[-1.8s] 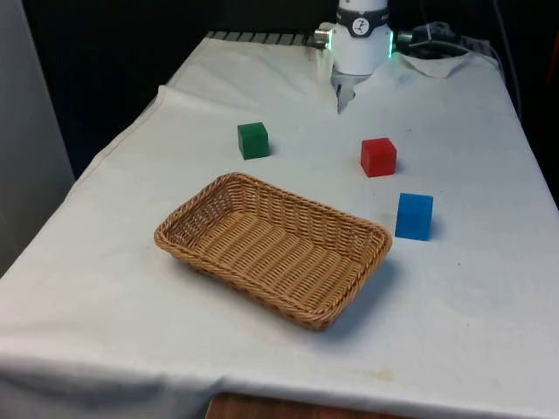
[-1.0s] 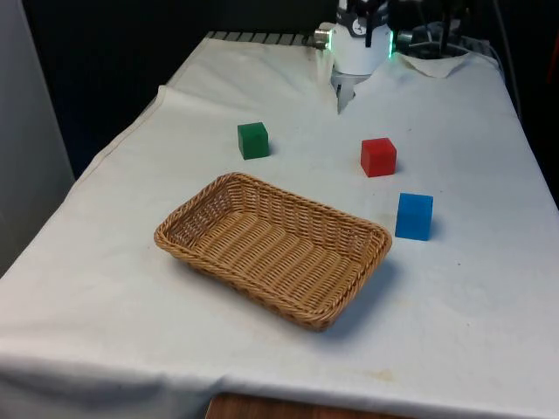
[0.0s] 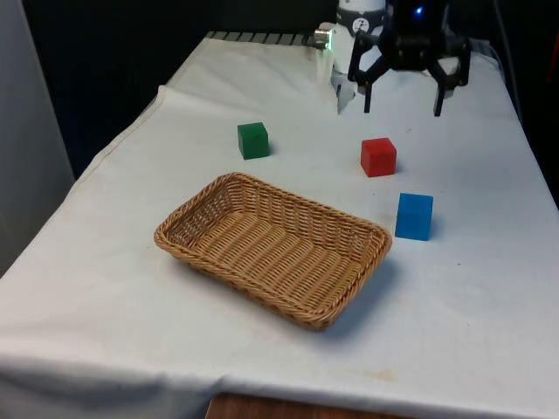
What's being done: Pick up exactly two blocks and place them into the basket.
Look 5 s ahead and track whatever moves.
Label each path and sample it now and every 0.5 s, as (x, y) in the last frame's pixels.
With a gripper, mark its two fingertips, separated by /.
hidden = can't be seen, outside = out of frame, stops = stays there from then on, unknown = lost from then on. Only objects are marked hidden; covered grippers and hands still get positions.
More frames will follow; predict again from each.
blue block: (414, 216) (414, 216) (414, 216) (414, 216) (414, 216) (419, 217) (423, 216) (423, 205) (419, 188) (416, 176) (405, 164)
black two-finger gripper: (367, 112)/(437, 116) (371, 135)/(441, 138) (377, 159)/(446, 160) (383, 183)/(450, 183) (389, 206)/(455, 204) (397, 215)/(448, 214) (403, 218)/(444, 217) (403, 207)/(444, 206) (398, 192)/(441, 190) (394, 180)/(439, 178) (383, 168)/(429, 166)

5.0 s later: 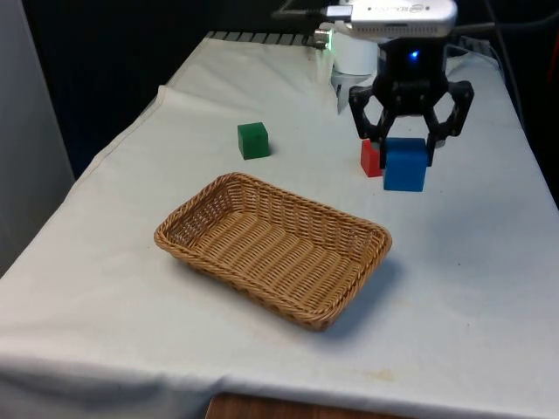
blue block: (405, 164) (378, 178) (344, 200) (317, 230) (309, 246) (307, 251) stops
black two-finger gripper: (383, 168)/(429, 166) (355, 182)/(401, 180) (321, 203)/(366, 202) (295, 232)/(339, 234) (284, 235)/(335, 239) (277, 220)/(342, 223) (275, 197)/(349, 198) (280, 160)/(356, 160) (283, 144)/(358, 142) (285, 146)/(358, 144) (287, 138)/(358, 135)

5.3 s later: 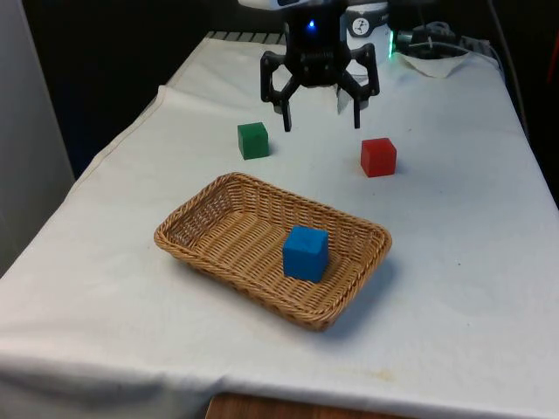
black two-finger gripper: (287, 131)/(357, 128) (293, 118)/(360, 113) (305, 114)/(369, 109) (320, 113)/(381, 108) (332, 115)/(392, 111) (343, 122)/(401, 118) (347, 129)/(403, 125) (350, 134)/(405, 130) (352, 146)/(406, 142) (355, 154)/(408, 150) (359, 157)/(404, 154)

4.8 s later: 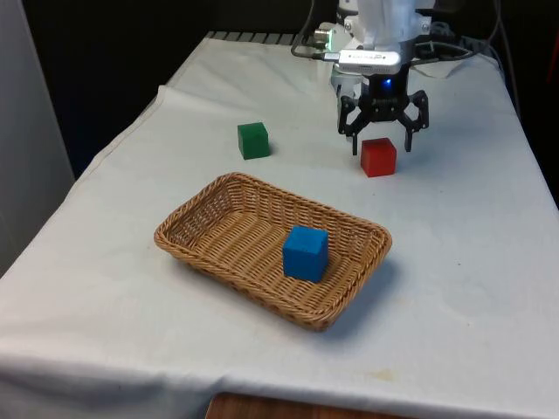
red block: (378, 157) (380, 157) (381, 148) (377, 135) (372, 132) (361, 138) (337, 155) (304, 173) (272, 190) (253, 207) (249, 219)
black two-finger gripper: (355, 155)/(408, 151) (365, 160)/(398, 158) (364, 150)/(399, 148) (359, 138)/(395, 135) (353, 135)/(392, 131) (341, 141)/(382, 138) (316, 157)/(359, 156) (283, 174)/(325, 175) (251, 191)/(292, 193) (232, 207)/(273, 211) (221, 210)/(275, 215)

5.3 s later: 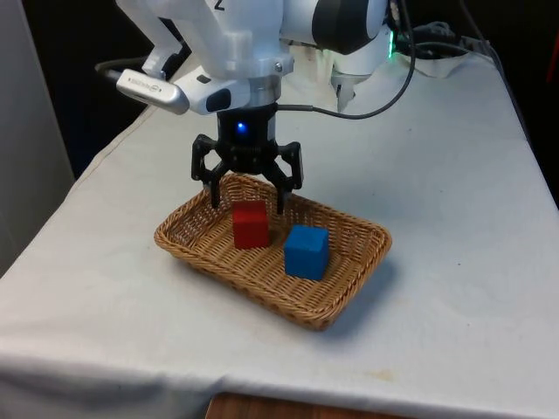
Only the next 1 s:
black two-finger gripper: (215, 207)/(280, 213) (225, 189)/(291, 194) (241, 159)/(308, 162)

